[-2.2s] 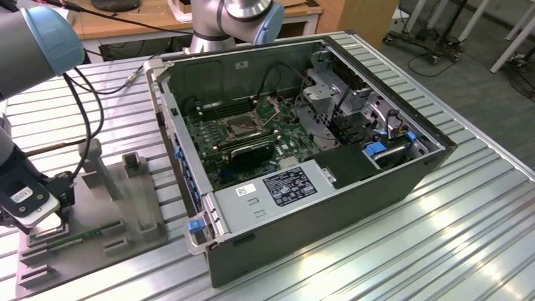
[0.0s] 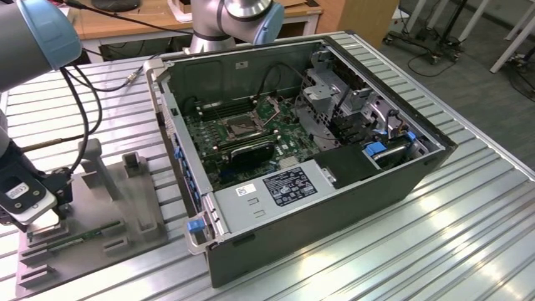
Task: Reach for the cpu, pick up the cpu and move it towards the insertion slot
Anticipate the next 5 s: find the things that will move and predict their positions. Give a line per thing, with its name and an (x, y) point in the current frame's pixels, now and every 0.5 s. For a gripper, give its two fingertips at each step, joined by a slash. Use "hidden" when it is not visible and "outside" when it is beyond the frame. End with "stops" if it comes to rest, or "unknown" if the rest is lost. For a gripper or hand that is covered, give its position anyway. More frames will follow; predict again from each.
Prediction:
silver square CPU: (43, 221) (42, 220) (41, 219) (40, 218) (40, 218) (40, 218) (39, 217) (37, 215) stops
robot gripper: (24, 228)/(61, 216) (24, 228)/(60, 215) (22, 227)/(60, 214) (22, 227)/(59, 214) (22, 227)/(59, 214) (21, 226)/(59, 213) (20, 225)/(57, 212) (19, 224)/(56, 211) (17, 223)/(55, 210) stops

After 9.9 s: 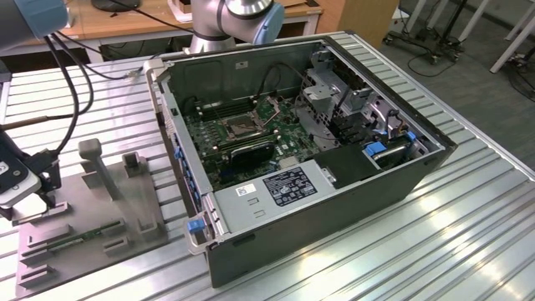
silver square CPU: (29, 207) (28, 205) (26, 204) (24, 202) (22, 200) (20, 198) (18, 197) stops
robot gripper: (9, 216)/(49, 203) (7, 214)/(48, 202) (6, 213)/(46, 200) (4, 211)/(45, 199) (2, 209)/(43, 197) (0, 207)/(42, 195) (0, 206)/(40, 193) stops

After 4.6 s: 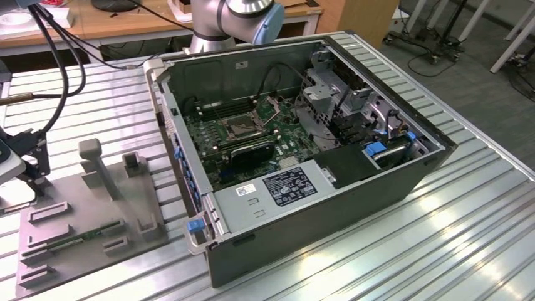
silver square CPU: (16, 194) (16, 194) (15, 193) (14, 192) (12, 190) (11, 188) (9, 186) (6, 184) (4, 181) stops
robot gripper: (0, 203)/(38, 191) (0, 203)/(38, 191) (0, 202)/(37, 190) (0, 201)/(36, 189) (0, 199)/(34, 187) (0, 197)/(33, 186) (0, 195)/(31, 183) (0, 193)/(29, 181) (0, 191)/(28, 180) stops

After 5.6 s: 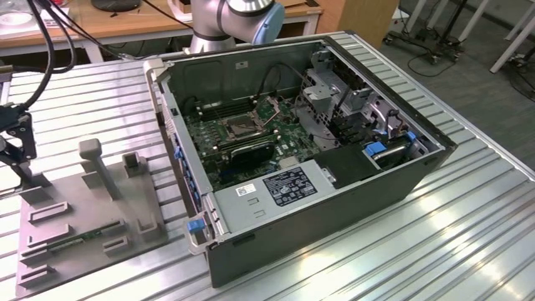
silver square CPU: (2, 178) (0, 176) (0, 173) (0, 171) (0, 169) (0, 168) (0, 166) (0, 165) (0, 164) (0, 160) (0, 155)
robot gripper: (0, 187)/(25, 176) (0, 185)/(23, 174) (0, 183)/(21, 173) (0, 181)/(19, 171) (0, 179)/(18, 169) (0, 178)/(18, 168) (0, 177)/(18, 166) (0, 175)/(18, 165) (0, 174)/(18, 164) (0, 170)/(15, 160) (0, 165)/(12, 156)

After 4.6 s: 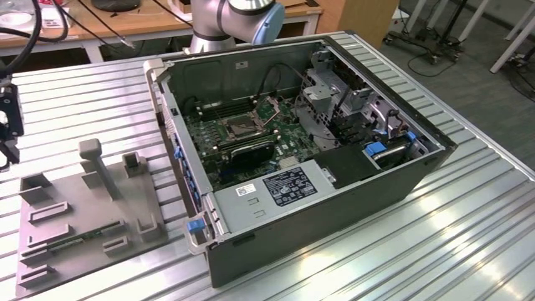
silver square CPU: (0, 159) (0, 155) (0, 154) (0, 153) (0, 152) (0, 150) (0, 147) stops
robot gripper: (0, 169)/(14, 160) (0, 165)/(11, 156) (0, 164)/(11, 154) (0, 163)/(17, 153) (0, 162)/(20, 152) (0, 160)/(20, 150) (0, 158)/(19, 148) (0, 157)/(20, 147) (0, 157)/(23, 147) (0, 156)/(27, 146) (0, 156)/(28, 146)

